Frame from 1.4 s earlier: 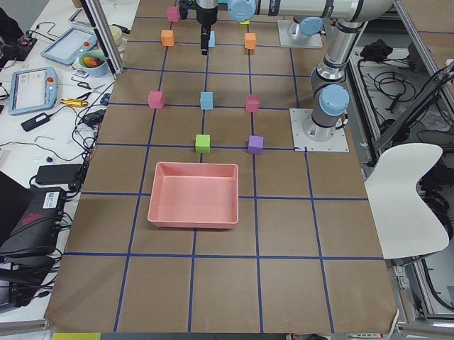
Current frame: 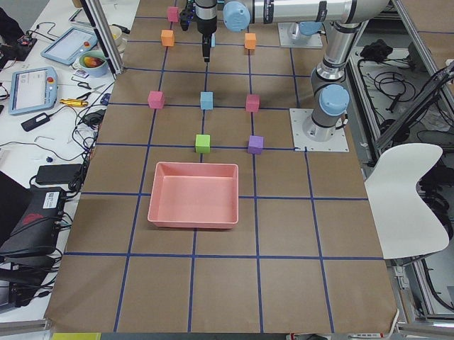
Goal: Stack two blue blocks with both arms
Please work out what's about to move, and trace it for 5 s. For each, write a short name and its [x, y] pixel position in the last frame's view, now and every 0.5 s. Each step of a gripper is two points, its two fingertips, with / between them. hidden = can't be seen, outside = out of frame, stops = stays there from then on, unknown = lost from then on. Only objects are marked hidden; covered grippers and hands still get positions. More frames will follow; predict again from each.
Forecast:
light blue block: [206, 101] [206, 101] [206, 101] [206, 101] [206, 101] [205, 99] [202, 95] [203, 92] [206, 87] [211, 77] [219, 62]
light blue block: [209, 39] hidden hidden hidden hidden hidden hidden hidden [228, 68] stops
left gripper: [206, 62]/[207, 55] [205, 78]/[206, 70] [204, 95]/[205, 86] [204, 103]/[205, 94] [205, 105]/[205, 96] [203, 102]/[204, 95] [200, 98]/[201, 90] [202, 94]/[203, 87] [205, 90]/[205, 82] [211, 79]/[211, 72] [218, 65]/[218, 58]
right gripper: outside outside [203, 31]/[204, 25] [210, 39]/[210, 33] [218, 51]/[218, 46] [223, 59]/[223, 54] [224, 62]/[224, 57] [225, 64]/[225, 57] [220, 49]/[220, 43] outside outside

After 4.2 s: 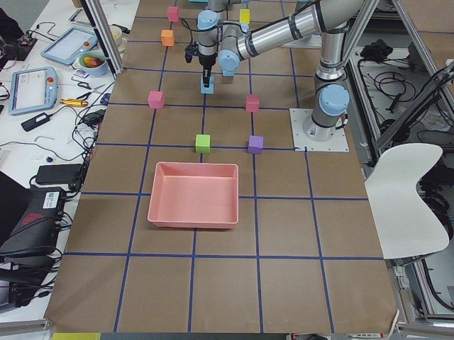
light blue block: [207, 85] [215, 69] [221, 59] [226, 54] [228, 56] stops
left gripper: [206, 87]/[206, 80] [214, 72]/[214, 65] [221, 61]/[221, 55] [226, 56]/[226, 50] [228, 58]/[228, 52] stops

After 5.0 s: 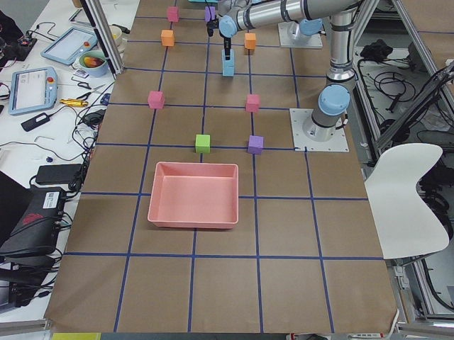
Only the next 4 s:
left gripper: [228, 59]/[228, 54] [226, 61]/[226, 54] [222, 60]/[222, 53] [218, 59]/[218, 53] [213, 59]/[214, 52] [213, 56]/[214, 49] stops

